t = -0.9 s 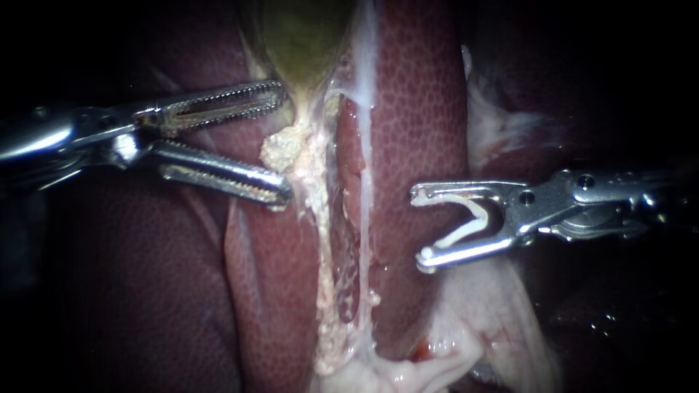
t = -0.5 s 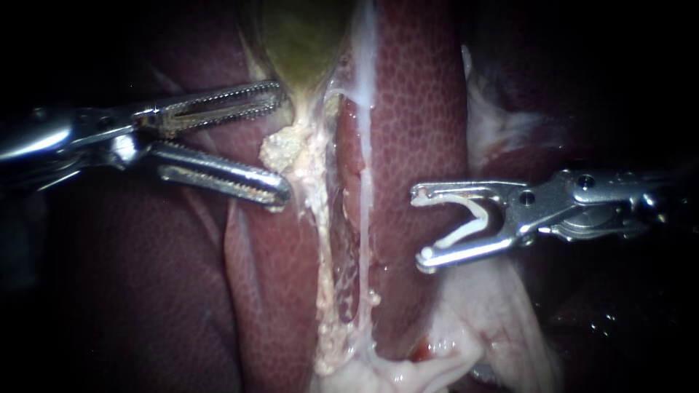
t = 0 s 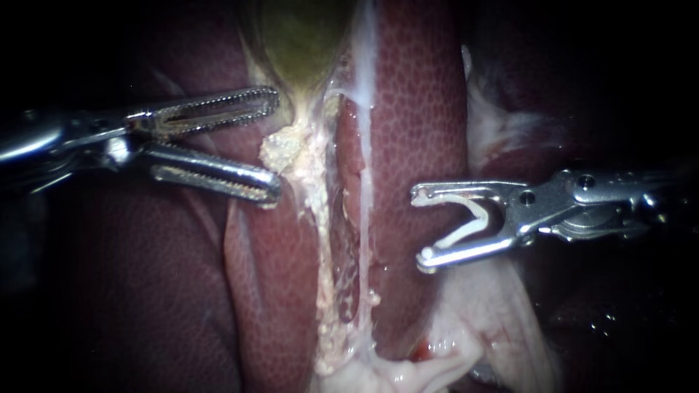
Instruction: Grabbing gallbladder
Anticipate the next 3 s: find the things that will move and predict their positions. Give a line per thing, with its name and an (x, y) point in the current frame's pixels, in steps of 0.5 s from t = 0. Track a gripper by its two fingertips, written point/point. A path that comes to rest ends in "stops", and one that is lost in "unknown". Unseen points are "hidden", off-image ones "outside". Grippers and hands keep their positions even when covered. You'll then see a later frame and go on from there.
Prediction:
green gallbladder: (305, 57) (305, 57) (305, 57) (305, 58) (302, 57) (294, 53) (288, 51)
left gripper: (276, 99)/(278, 193) (291, 117)/(293, 190) (295, 135)/(297, 174) (296, 148)/(297, 159) (278, 138)/(279, 149) (248, 119)/(248, 130) (226, 108)/(226, 119)

